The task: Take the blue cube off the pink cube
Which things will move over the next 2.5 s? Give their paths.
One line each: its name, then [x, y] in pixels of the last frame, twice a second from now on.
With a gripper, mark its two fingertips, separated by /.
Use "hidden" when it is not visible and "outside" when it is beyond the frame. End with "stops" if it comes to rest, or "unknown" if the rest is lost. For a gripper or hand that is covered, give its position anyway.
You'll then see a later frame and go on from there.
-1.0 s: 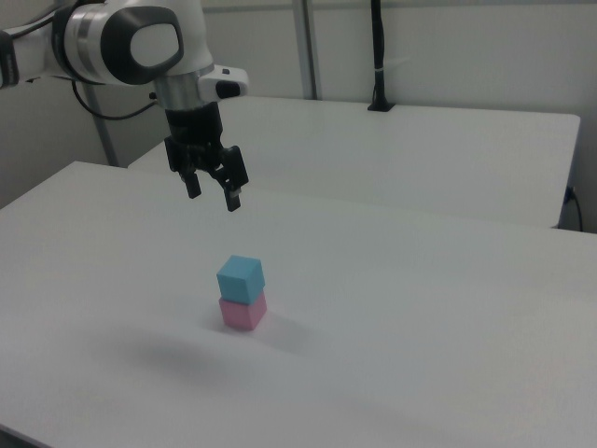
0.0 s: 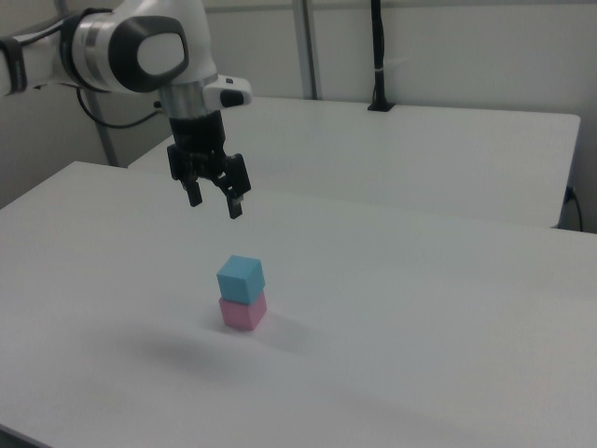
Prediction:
blue cube: [241, 279] [241, 279] [238, 278] [216, 272] [191, 264] [172, 259]
gripper: [237, 217]/[200, 206] [267, 253]/[229, 245] [258, 284]/[225, 279] [247, 251]/[221, 248] [191, 245]/[169, 241] [188, 264]/[164, 260]

